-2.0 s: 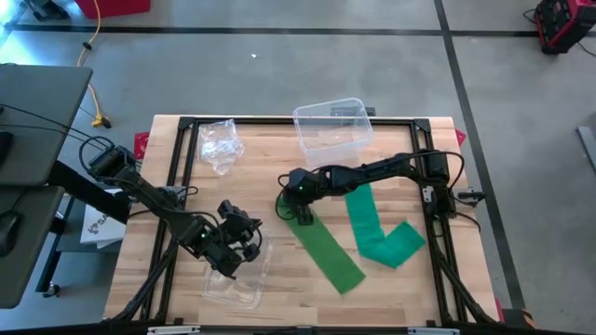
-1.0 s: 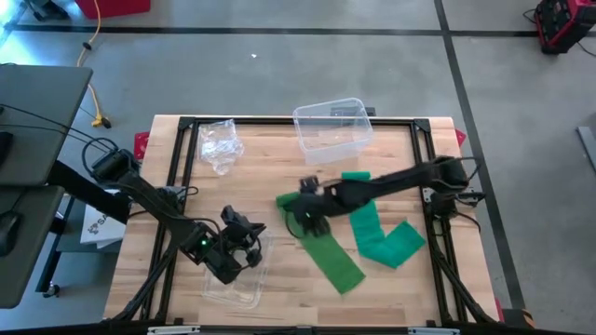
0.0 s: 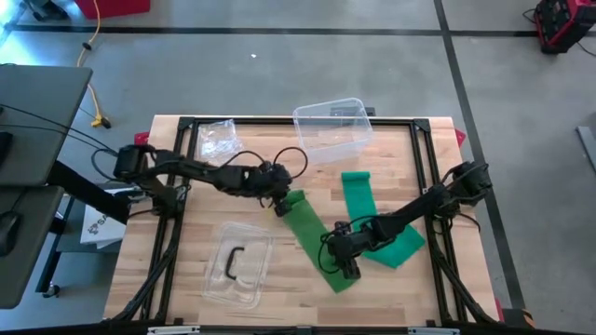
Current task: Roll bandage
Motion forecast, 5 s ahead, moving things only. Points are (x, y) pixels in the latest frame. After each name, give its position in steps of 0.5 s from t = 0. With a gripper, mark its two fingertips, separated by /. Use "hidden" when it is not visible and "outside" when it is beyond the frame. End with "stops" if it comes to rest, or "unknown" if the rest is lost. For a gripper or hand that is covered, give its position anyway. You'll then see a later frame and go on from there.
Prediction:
light green bandage: (319, 242) (322, 247) (332, 270) (333, 270) (329, 264) (326, 261) (323, 258) (323, 257) (325, 259) stops
robot's left gripper: (288, 187)/(289, 189) (283, 189)/(284, 191) (287, 192)/(287, 192) (310, 253)/(310, 253) (315, 238)/(315, 238) (310, 264)/(310, 264) (307, 234)/(307, 234) (311, 231)/(311, 231) (317, 222)/(317, 222) (313, 213)/(313, 213) (316, 229)/(316, 229)
robot's right gripper: (334, 264)/(332, 252) (341, 275)/(340, 270) (341, 273)/(340, 269) (338, 270)/(338, 266) (333, 262)/(333, 258) (332, 263)/(333, 258) (330, 268)/(330, 263) (329, 268)/(329, 263) (332, 270)/(332, 266) (346, 278)/(346, 274) (343, 295)/(340, 287)

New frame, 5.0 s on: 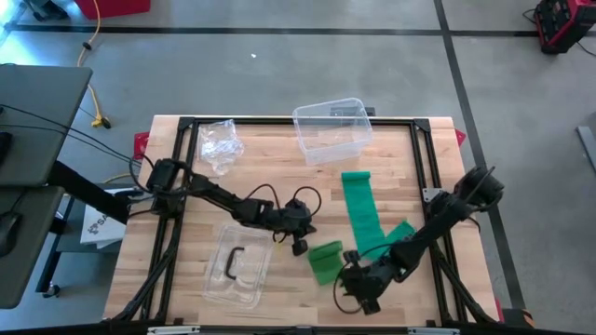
light green bandage: (327, 262) (325, 257) (323, 254) (325, 263) (327, 272) (332, 271) (335, 266) (337, 260) (339, 254) (321, 227) (304, 200)
robot's left gripper: (316, 229)/(316, 229) (315, 233)/(315, 233) (321, 239)/(321, 239) (322, 237)/(322, 237) (322, 246)/(322, 246) (317, 251)/(317, 251) (314, 235)/(314, 235) (320, 252)/(320, 252) (294, 196)/(294, 196) (272, 198)/(272, 198) (265, 209)/(265, 209)
robot's right gripper: (343, 295)/(340, 287) (342, 278)/(340, 270) (338, 270)/(338, 270) (337, 266)/(337, 266) (345, 284)/(345, 283) (347, 285)/(347, 285) (359, 309)/(359, 309) (353, 295)/(353, 295) (341, 237)/(341, 237) (314, 203)/(314, 203) (316, 201)/(316, 201)

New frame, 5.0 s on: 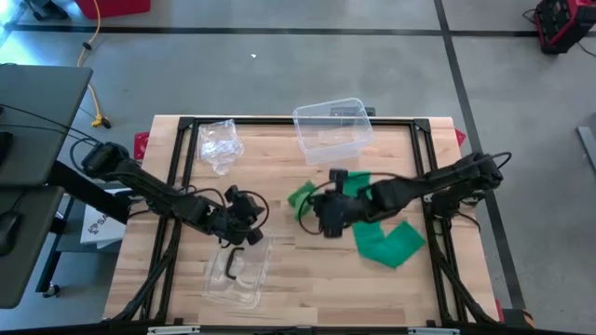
light green bandage: (304, 200) (309, 234) (310, 241) (315, 247) (318, 248) (318, 244) (320, 246) (323, 251) (324, 251) (325, 245) (326, 244)
robot's left gripper: (265, 209)/(265, 209) (285, 218)/(285, 218) (307, 231)/(307, 231) (305, 206)/(305, 206) (312, 231)/(312, 231) (308, 205)/(308, 205) (305, 201)/(305, 201) (309, 207)/(309, 207) (312, 234)/(312, 234) (310, 214)/(310, 214) (309, 203)/(309, 203)
robot's right gripper: (316, 201)/(316, 201) (323, 256)/(323, 256) (323, 262)/(323, 262) (332, 267)/(332, 267) (333, 267)/(333, 267) (335, 271)/(335, 271) (346, 291)/(346, 291) (345, 287)/(345, 287) (344, 284)/(344, 284) (344, 286)/(344, 286) (350, 293)/(350, 293)

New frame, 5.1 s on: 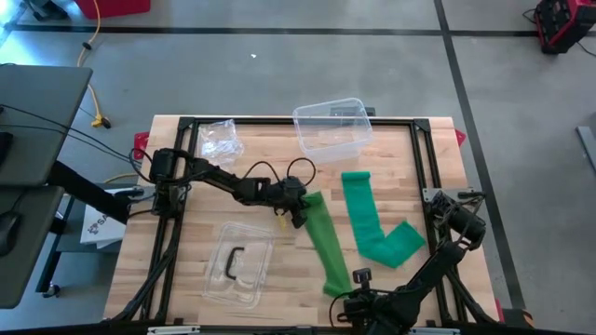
light green bandage: (327, 244) (327, 249) (327, 247) (326, 248) (327, 256) (329, 271) (331, 287) (337, 283) (329, 253) (311, 206) (299, 175)
robot's left gripper: (308, 205)/(308, 205) (310, 204)/(310, 204) (311, 191)/(311, 191) (309, 187)/(309, 187) (308, 187)/(308, 187) (306, 187)/(306, 187) (312, 194)/(312, 194) (317, 206)/(317, 206) (308, 226)/(308, 226) (292, 206)/(292, 206) (272, 198)/(272, 198)
robot's right gripper: (350, 296)/(350, 296) (350, 310)/(350, 310) (350, 313)/(350, 313) (348, 315)/(348, 315) (352, 333)/(352, 333) outside (345, 319)/(345, 319) (344, 296)/(344, 296) (330, 267)/(330, 267) (320, 194)/(320, 194) (309, 159)/(309, 159)

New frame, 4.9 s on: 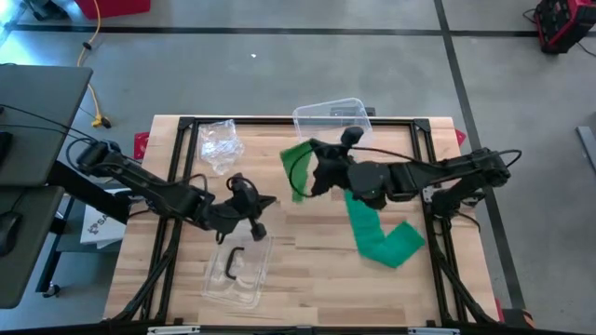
light green bandage: (297, 168) (304, 199) (308, 231) (315, 243) (321, 246) (332, 253) (332, 268) (333, 304) (339, 303) (347, 271) (342, 240)
robot's left gripper: (276, 198)/(276, 198) (273, 206)/(273, 206) (301, 210)/(301, 210) (304, 204)/(304, 204) (301, 191)/(301, 191) (301, 192)/(301, 192) (301, 189)/(301, 189) (307, 186)/(307, 186) (316, 204)/(316, 204) (307, 210)/(307, 210) (293, 217)/(293, 217)
robot's right gripper: (310, 144)/(310, 144) (323, 230)/(323, 230) (327, 271)/(327, 271) (332, 284)/(332, 284) (349, 316)/(349, 316) (370, 333)/(370, 333) (356, 332)/(356, 332) (357, 333)/(357, 333) (361, 314)/(361, 314) (356, 271)/(356, 271) (337, 203)/(337, 203)

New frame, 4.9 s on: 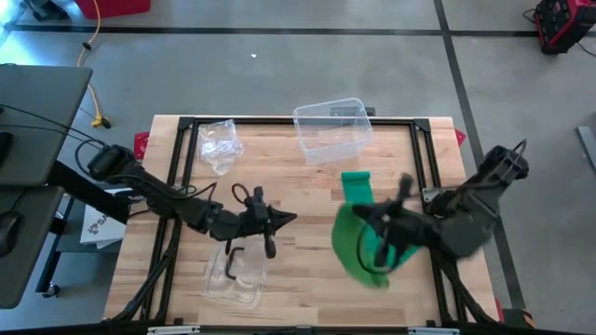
light green bandage: (354, 245) (294, 219) (294, 225) (307, 230) (319, 235) (325, 235) (328, 231) (330, 242) (332, 254) (327, 256) (312, 245)
robot's left gripper: (297, 216)/(297, 216) (280, 240)/(280, 240) (276, 241)/(276, 241) (272, 251)/(272, 251) (277, 263)/(277, 263) (313, 267)/(312, 272) (329, 263)/(327, 276) (323, 255)/(322, 267) (321, 274)/(321, 277) (293, 271)/(294, 275) (267, 231)/(268, 234)
robot's right gripper: (348, 206)/(348, 206) (323, 224)/(323, 224) (314, 221)/(314, 221) (315, 193)/(315, 193) (322, 214)/(322, 214) (335, 192)/(335, 192) (335, 195)/(335, 195) (336, 202)/(336, 202) (342, 210)/(342, 210) (341, 225)/(341, 225) (344, 251)/(344, 251)

